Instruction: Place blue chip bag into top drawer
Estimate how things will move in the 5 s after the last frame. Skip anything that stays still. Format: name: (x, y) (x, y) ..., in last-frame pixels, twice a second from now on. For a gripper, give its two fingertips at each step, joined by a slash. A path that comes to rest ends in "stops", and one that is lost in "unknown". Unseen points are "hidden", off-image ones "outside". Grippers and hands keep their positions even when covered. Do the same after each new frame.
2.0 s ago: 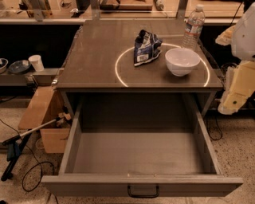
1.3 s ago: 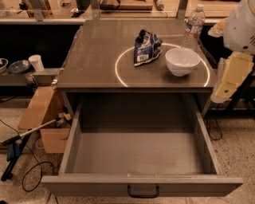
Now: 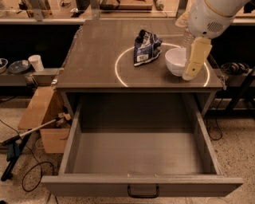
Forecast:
robot gripper with yellow fingers: (187, 77)/(177, 24) (174, 70)/(163, 21) (167, 68)/(156, 20) (163, 68)/(152, 21) (157, 65)/(145, 19) (153, 60)/(141, 14) (149, 57)/(137, 11) (149, 58)/(138, 12) (151, 58)/(139, 13) (153, 59)/(145, 15) (154, 59)/(148, 16)

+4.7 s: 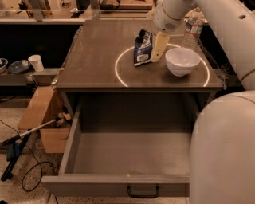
robot gripper with yellow fingers: (154, 60)/(147, 16) (154, 59)/(148, 15) (152, 58)/(146, 16) (150, 58)/(144, 18) (149, 62)/(142, 26) (148, 64)/(141, 29) (145, 63)/(139, 37) (143, 59)/(139, 45) (141, 54)/(138, 48) (141, 54)/(138, 48) (139, 52)/(136, 47)

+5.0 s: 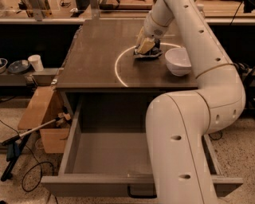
blue chip bag: (148, 48) (145, 45) (145, 42) (142, 39) (143, 32) (144, 30) (148, 27) (156, 23) (168, 16) (175, 16) (173, 31)
robot gripper with yellow fingers: (139, 52)/(136, 47) (137, 49)/(134, 43) (136, 46)/(134, 40) (134, 41)/(131, 35) (135, 34)/(133, 27) (136, 33)/(134, 26) (140, 31)/(138, 23) (147, 26)/(144, 18) (156, 18)/(154, 9) (162, 18)/(160, 8) (160, 32)/(159, 23)

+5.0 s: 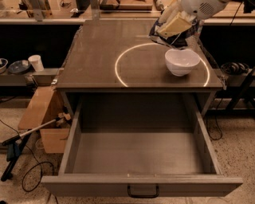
blue chip bag: (173, 31) (173, 33) (175, 37) (176, 53) (177, 68) (177, 82) (174, 93) (172, 106) (171, 117) (170, 126) (168, 131)
robot gripper with yellow fingers: (160, 32)/(159, 23) (159, 34)/(158, 24) (161, 39)/(160, 29) (161, 53)/(162, 43) (161, 66)/(163, 57) (161, 79)/(164, 70) (160, 90)/(163, 81) (159, 102)/(162, 94) (158, 113)/(161, 106) (157, 122)/(160, 115) (155, 127)/(159, 119)

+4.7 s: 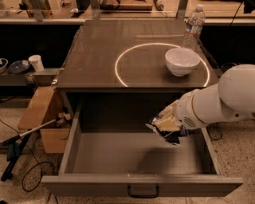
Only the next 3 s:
blue chip bag: (169, 128) (168, 133) (166, 142) (165, 149) (165, 149) (161, 148) (149, 153)
robot gripper with yellow fingers: (155, 124)/(159, 116) (155, 128)/(158, 121) (153, 137)/(157, 130) (152, 144)/(155, 137) (152, 144)/(155, 137) (151, 147)/(160, 130) (148, 160)/(171, 120)

